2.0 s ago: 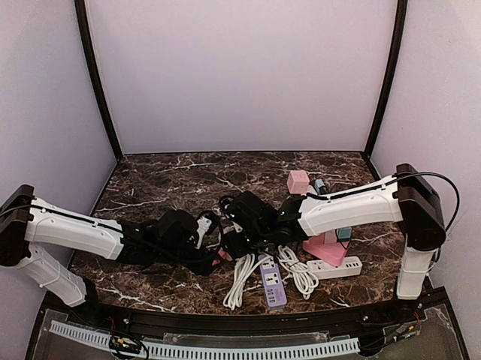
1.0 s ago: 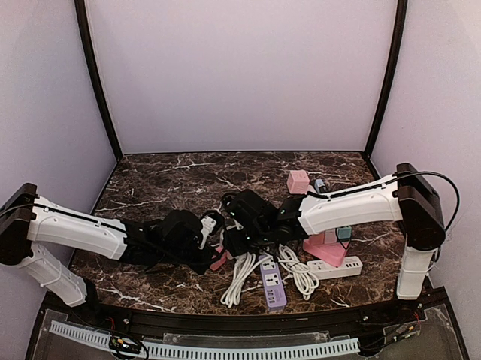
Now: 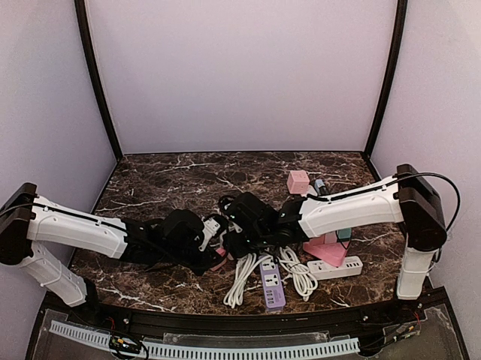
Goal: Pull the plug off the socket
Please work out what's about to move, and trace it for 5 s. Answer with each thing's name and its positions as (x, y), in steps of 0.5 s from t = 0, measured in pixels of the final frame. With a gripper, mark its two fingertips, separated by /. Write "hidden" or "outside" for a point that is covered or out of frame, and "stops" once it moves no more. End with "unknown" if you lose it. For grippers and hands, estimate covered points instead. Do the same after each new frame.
small pink plug adapter: (219, 258) (218, 256) (219, 255) (219, 255) (214, 254) (198, 239) (187, 217) (184, 211) (183, 215) stops
white cube socket with picture: (232, 241) (232, 241) (234, 241) (234, 242) (234, 243) (239, 242) (241, 244) (239, 246) (237, 247) (238, 243) (239, 233)
bundled white cord with plug: (240, 280) (240, 280) (239, 280) (240, 281) (242, 281) (244, 281) (247, 282) (249, 287) (251, 289) (252, 288) (251, 280)
coiled white cord: (298, 273) (299, 274) (300, 274) (301, 275) (301, 275) (303, 277) (306, 278) (307, 279) (308, 280) (308, 279) (304, 276)
robot's left gripper: (217, 255)/(220, 258) (217, 256)/(220, 258) (218, 254)/(220, 257) (218, 254)/(221, 257) (214, 253)/(216, 256) (200, 239)/(202, 242) (184, 212)/(187, 213) (184, 206)/(186, 205) (175, 210)/(186, 208) (166, 199)/(184, 197) (210, 200)/(220, 201)
robot's right gripper: (226, 246)/(241, 238) (226, 246)/(242, 238) (228, 244)/(245, 238) (229, 246)/(244, 238) (229, 247)/(244, 238) (232, 245)/(248, 237) (235, 247)/(251, 239) (233, 253)/(248, 243) (232, 254)/(247, 243) (235, 252)/(248, 239) (235, 241)/(250, 229)

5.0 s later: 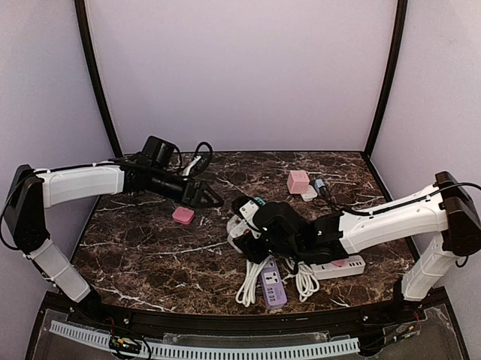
white cube socket with picture: (239, 232) (238, 233) (237, 232) (236, 232) (232, 228) (230, 227) (230, 227) (229, 225) (228, 223) (228, 220) (227, 217)
purple power strip: (272, 282) (270, 279) (268, 277) (266, 277) (260, 273) (257, 271) (257, 271) (257, 270) (257, 267) (257, 263) (254, 259)
white power strip: (337, 267) (334, 267) (333, 267) (333, 267) (327, 268) (325, 268) (324, 268) (323, 267) (320, 267) (317, 267) (313, 266)
teal power strip: (265, 214) (264, 213) (263, 211) hidden (260, 207) (260, 207) (260, 206) (260, 205) (259, 204) (258, 201) (256, 198)
bundled white cord with plug: (251, 280) (250, 277) (249, 275) (247, 274) (241, 269) (238, 267) (237, 267) (239, 266) (241, 263) (242, 260) (241, 256)
coiled white cord: (304, 275) (301, 273) (298, 271) (296, 271) (291, 267) (289, 265) (288, 265) (286, 263) (283, 260) (281, 256) (276, 253)
robot's left gripper: (212, 202)/(222, 203) (229, 228)/(237, 225) (233, 233)/(239, 231) (232, 236)/(238, 234) (225, 232)/(232, 229) (222, 226)/(228, 222) (222, 226)/(228, 222) (222, 226)/(228, 222) (222, 224)/(228, 220) (221, 220)/(227, 217) (217, 216)/(224, 214)
robot's right gripper: (235, 241)/(250, 228) (233, 237)/(249, 224) (232, 235)/(247, 222) (225, 228)/(253, 207) (241, 233)/(263, 224) (235, 246)/(250, 244) (232, 244)/(244, 245) (232, 245)/(243, 246) (238, 241)/(243, 242) (239, 239)/(242, 240) (234, 235)/(238, 236)

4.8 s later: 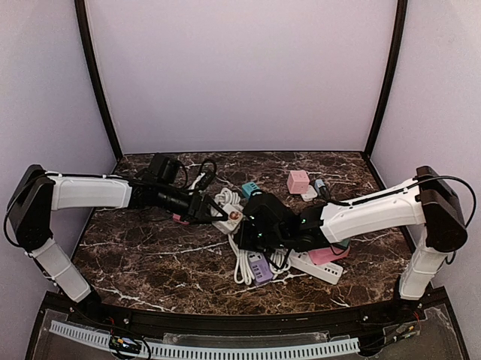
white cube socket with picture: (228, 219) (226, 214) (226, 211) (226, 208) (226, 204) (225, 204) stops
purple power strip: (256, 261) (252, 257) (251, 255) (252, 252) (249, 251) (245, 249) (244, 248) (243, 247) stops
white power strip: (315, 267) (310, 266) (308, 265) (304, 264) (299, 262) (297, 262) stops
teal power strip: (257, 200) (256, 197) (254, 196) (252, 193) (251, 193) stops
pink triangular socket with chargers: (326, 246) (323, 245) (322, 244) (319, 242) (314, 242) (312, 241) stops
bundled white cord with plug: (242, 259) (239, 254) (239, 251) (241, 248) (240, 246) (241, 246) (243, 245) (243, 242) stops
coiled white cord: (279, 254) (274, 251) (272, 248) (271, 245) (266, 242) (263, 241) (263, 240) (262, 238) stops
robot's left gripper: (219, 219)/(225, 216) (218, 214)/(225, 211) (218, 212)/(224, 210) (216, 209)/(222, 207) (216, 205)/(221, 203) stops
robot's right gripper: (236, 238)/(240, 239) (233, 233)/(237, 234) (236, 231)/(239, 232) (235, 227)/(239, 227) (234, 224)/(237, 225) (234, 223)/(238, 224) stops

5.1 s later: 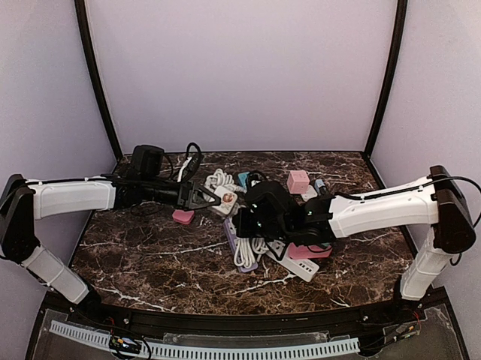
white cube socket with picture: (223, 201) (222, 199) (222, 201) (222, 202) (222, 198) (222, 198) (222, 200) (209, 197) (204, 198) (208, 198) (215, 201)
purple power strip: (240, 245) (239, 244) (238, 244) (238, 244) (237, 243) (235, 242) (234, 242) (223, 237) (222, 237) (226, 237) (228, 242)
white power strip: (293, 261) (290, 260) (290, 259) (290, 259) (288, 259) (287, 259) stops
pink triangular socket with chargers: (309, 241) (306, 240) (305, 240) (305, 240) (304, 240) (303, 239) (302, 239) (299, 239) stops
bundled white cord with plug: (244, 241) (242, 240) (243, 241) (243, 243) (242, 240) (240, 241) (239, 243) (243, 231) (255, 218) (267, 208) (269, 203)
coiled white cord: (259, 236) (257, 236) (256, 236) (256, 237) (255, 235) (253, 235) stops
robot's left gripper: (213, 202)/(218, 200) (212, 199)/(217, 197) (211, 202)/(216, 200) (212, 202)/(217, 201) (211, 197)/(216, 196) (210, 195)/(215, 194) (210, 199)/(215, 197) (197, 195)/(204, 192) (194, 196)/(202, 194) (197, 196)/(204, 194) (206, 198)/(212, 198)
robot's right gripper: (234, 220)/(237, 220) (231, 218)/(235, 218) (233, 221)/(236, 220) (234, 221)/(237, 221) (232, 216)/(235, 216) (233, 215)/(236, 215) (234, 219)/(236, 220) (247, 220)/(250, 220) (255, 205)/(258, 205) (276, 185)/(279, 185) (263, 181)/(265, 180)

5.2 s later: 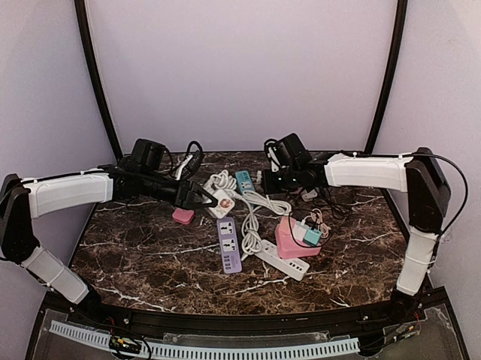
white cube socket with picture: (219, 204) (222, 209) (222, 210) (219, 219) (222, 228) (222, 228) (222, 228) (222, 227) (225, 227) (227, 228) (229, 229)
purple power strip: (229, 245) (230, 250) (231, 251) (230, 262) (230, 273) (230, 273) stops
white power strip: (283, 259) (283, 259) (283, 259) (286, 262) (292, 266) stops
teal power strip: (247, 188) (247, 188) (247, 188) (245, 192) (241, 199) (240, 200) (240, 200) (240, 200) (239, 203) stops
bundled white cord with plug: (267, 202) (271, 207) (271, 207) (265, 212) (259, 219) stops
coiled white cord: (250, 235) (250, 235) (250, 235) (252, 243) (257, 254) (258, 255) (258, 255) (258, 256) (258, 258) stops
robot's left gripper: (211, 201)/(216, 203) (212, 205)/(217, 207) (213, 204)/(217, 208) (212, 213)/(213, 217) (216, 221)/(216, 225) (216, 222)/(216, 226) (216, 222)/(216, 226) (217, 221)/(216, 225) (220, 220)/(219, 224) stops
robot's right gripper: (263, 185)/(266, 185) (261, 181)/(280, 181) (271, 187)/(286, 180) (246, 233)/(255, 214) (243, 235)/(250, 218) (241, 233)/(246, 222) (241, 233)/(244, 228) (243, 230)/(245, 227) (248, 227)/(249, 224) (249, 231)/(250, 228) (253, 228)/(255, 225)

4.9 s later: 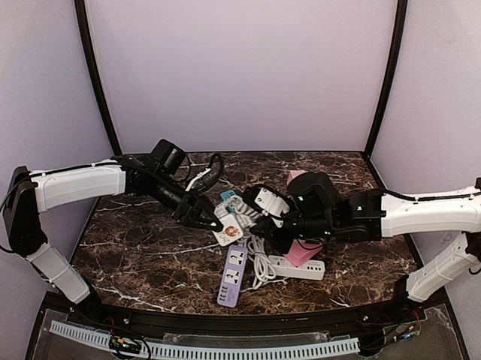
white cube socket with picture: (228, 229) (229, 229) (230, 228) (231, 226) (234, 222) (235, 223) (235, 222) (234, 220) (234, 218) (229, 225) (232, 217)
purple power strip: (232, 276) (233, 275) (233, 274) (233, 273) (236, 266) (237, 265) (237, 265) (237, 263) (239, 259) (235, 270) (236, 262)
robot's left gripper: (223, 223)/(220, 227) (224, 222)/(221, 227) (224, 221)/(223, 225) (225, 220)/(223, 224) (227, 215)/(226, 220) (229, 214)/(228, 220) (228, 215)/(226, 220) (229, 210)/(228, 216) (228, 209)/(227, 216) (222, 217)/(222, 221) (224, 211)/(224, 216)
robot's right gripper: (252, 229)/(254, 226) (254, 227)/(255, 224) (252, 228)/(255, 225) (254, 224)/(256, 222) (257, 217)/(259, 214) (259, 218)/(261, 215) (258, 220)/(260, 217) (261, 210)/(262, 208) (259, 214)/(261, 211) (251, 225)/(253, 222) (255, 214)/(257, 212)

